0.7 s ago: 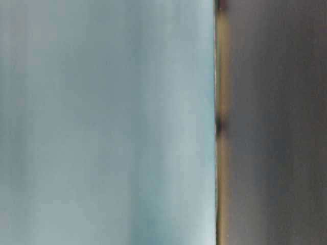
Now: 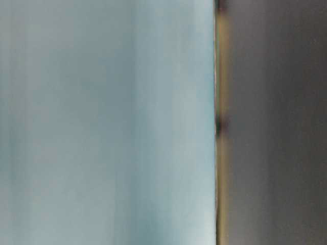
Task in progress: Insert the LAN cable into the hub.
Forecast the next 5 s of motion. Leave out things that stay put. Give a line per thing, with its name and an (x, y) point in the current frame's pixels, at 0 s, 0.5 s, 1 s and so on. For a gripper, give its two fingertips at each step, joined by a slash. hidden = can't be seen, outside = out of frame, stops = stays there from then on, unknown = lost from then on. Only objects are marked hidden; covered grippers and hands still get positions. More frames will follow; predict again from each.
grey USB hub: hidden hidden hidden hidden hidden hidden hidden hidden (263, 210) (261, 209) (253, 202)
left gripper: outside outside outside outside (326, 224)/(326, 240) (326, 230)/(326, 243) (311, 231)/(315, 241) (285, 225)/(294, 234) (259, 218)/(273, 227) (256, 217)/(271, 226) (248, 208)/(263, 218)
right gripper: outside outside outside (190, 16)/(196, 7) (189, 16)/(195, 7) outside outside outside (326, 71)/(326, 59) (326, 61)/(326, 53) (318, 65)/(324, 63)

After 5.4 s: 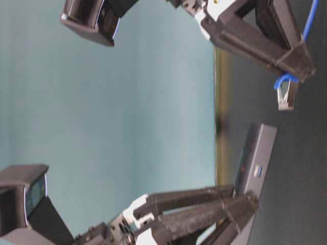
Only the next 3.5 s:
grey USB hub: (248, 188) (254, 184) (258, 183) (264, 184) (272, 189) (280, 193) hidden hidden
blue LAN cable: (298, 61) (293, 67) (293, 67) (296, 74) (301, 85) (306, 97) hidden hidden
left gripper: (243, 190)/(258, 201) (249, 184)/(264, 196) (253, 183)/(268, 194) (258, 184)/(273, 195) (265, 190)/(281, 200) (271, 195)/(289, 205) (272, 197)/(296, 213) (270, 197)/(304, 221)
right gripper: (300, 78)/(312, 76) (294, 88)/(305, 88) (293, 89)/(304, 90) (292, 84)/(305, 83) (291, 75)/(308, 72) (290, 67)/(311, 62) (286, 37)/(315, 29) (278, 10)/(310, 5)

